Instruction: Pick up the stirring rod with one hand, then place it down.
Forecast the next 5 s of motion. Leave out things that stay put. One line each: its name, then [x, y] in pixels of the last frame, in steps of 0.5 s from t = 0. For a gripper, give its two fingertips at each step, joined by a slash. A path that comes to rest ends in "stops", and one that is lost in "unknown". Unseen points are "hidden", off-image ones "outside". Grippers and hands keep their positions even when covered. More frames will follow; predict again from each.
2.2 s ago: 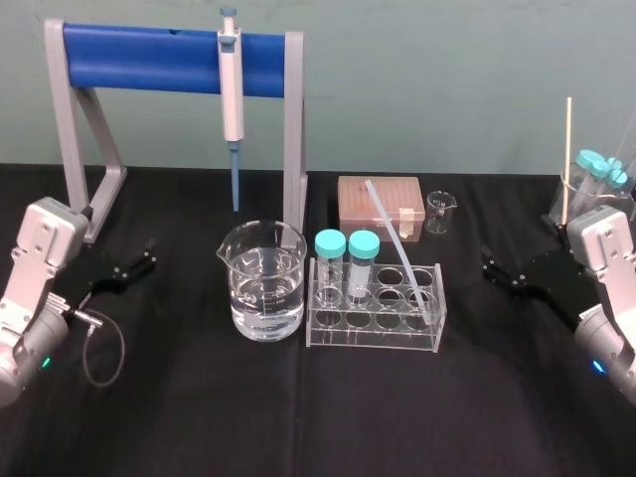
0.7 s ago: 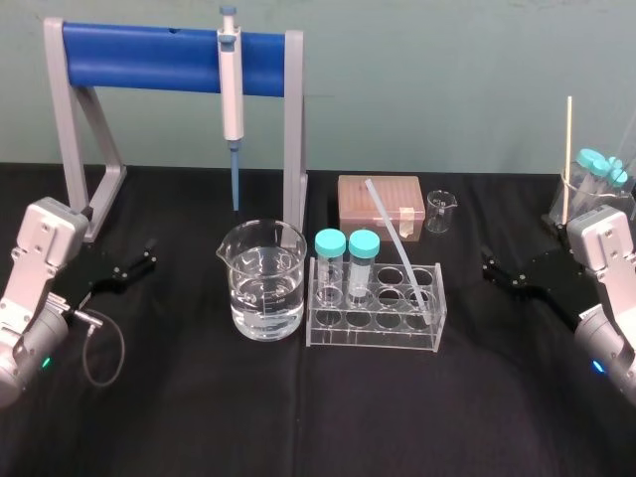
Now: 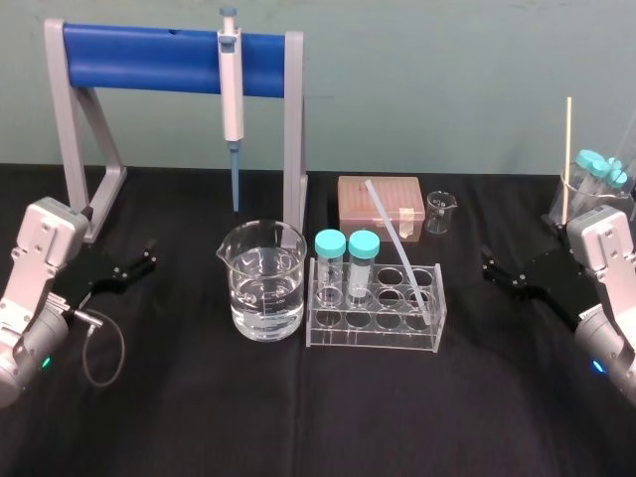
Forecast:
right gripper: [484, 248]/[545, 218] [472, 228]/[533, 193] [458, 202]/[518, 163] [418, 200]/[469, 159] [400, 205]/[444, 165] [384, 210]/[422, 171] [374, 216]/[408, 179] [369, 220]/[401, 184] [366, 220]/[399, 184] [367, 218]/[397, 184] [370, 214]/[393, 187]

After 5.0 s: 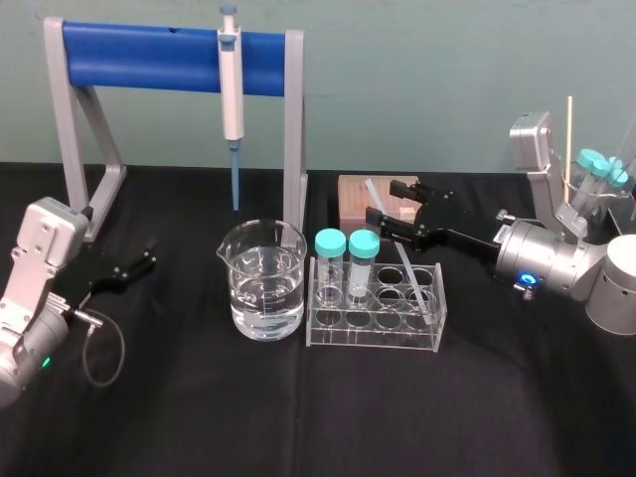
translucent white stirring rod: [399, 252] [403, 250] [405, 249] [408, 234] [411, 208] [421, 167] [436, 165] [450, 162] [465, 160] stops
right gripper: [370, 214]/[393, 187] [379, 207]/[390, 194] [383, 204]/[390, 197] [386, 188]/[393, 181] [391, 163]/[397, 155] [404, 118]/[413, 109] [422, 118]/[432, 109] [440, 118]/[450, 108] [457, 117]/[469, 107] stops

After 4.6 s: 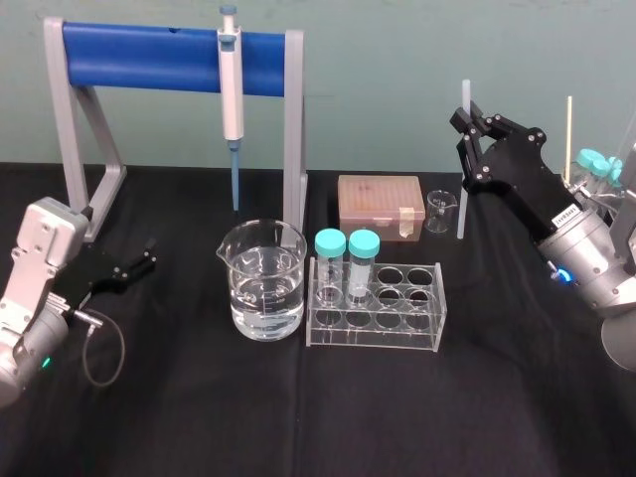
translucent white stirring rod: [465, 159] [465, 159] [465, 159] [465, 159] [465, 159] [465, 159] [465, 159] [454, 161] [439, 169] [426, 181] [422, 191]
right gripper: [456, 116]/[468, 106] [456, 116]/[468, 106] [456, 115]/[468, 105] [456, 115]/[468, 105] [456, 115]/[468, 105] [456, 115]/[468, 105] [456, 115]/[468, 105] [444, 118]/[456, 108] [428, 128]/[440, 117] [415, 140]/[427, 129] [409, 150]/[421, 139]

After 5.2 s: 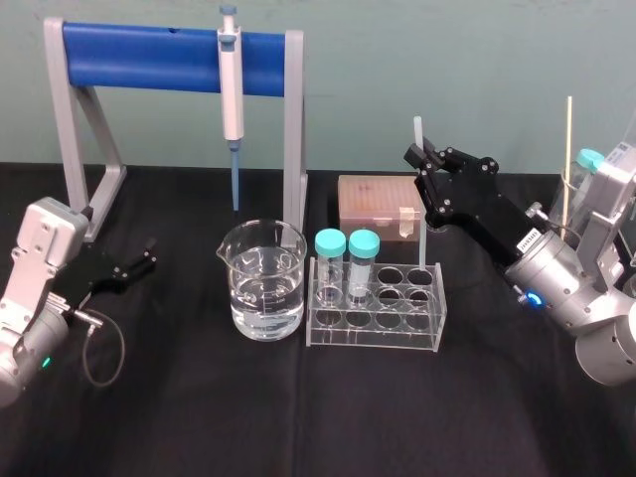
translucent white stirring rod: [422, 194] [427, 202] [421, 210] [421, 225] [419, 239] [418, 242] [417, 245] [405, 251] [399, 253] stops
right gripper: [409, 153]/[421, 142] [415, 162]/[426, 152] [409, 170]/[421, 160] [409, 184]/[420, 174] [406, 199]/[417, 189] [403, 203]/[416, 191] [400, 206]/[414, 193] [391, 211]/[419, 186] [385, 215]/[425, 181] [406, 195]/[455, 162] [438, 179]/[492, 154]

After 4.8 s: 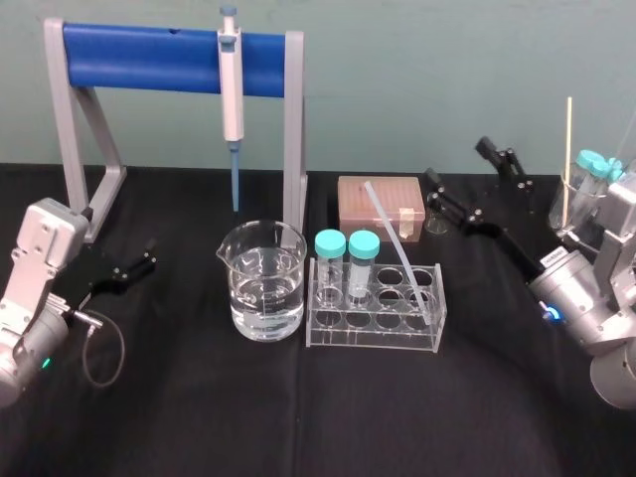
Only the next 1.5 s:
right gripper: [428, 174]/[482, 144] [453, 187]/[507, 168] [473, 197]/[527, 188] [473, 196]/[528, 187]

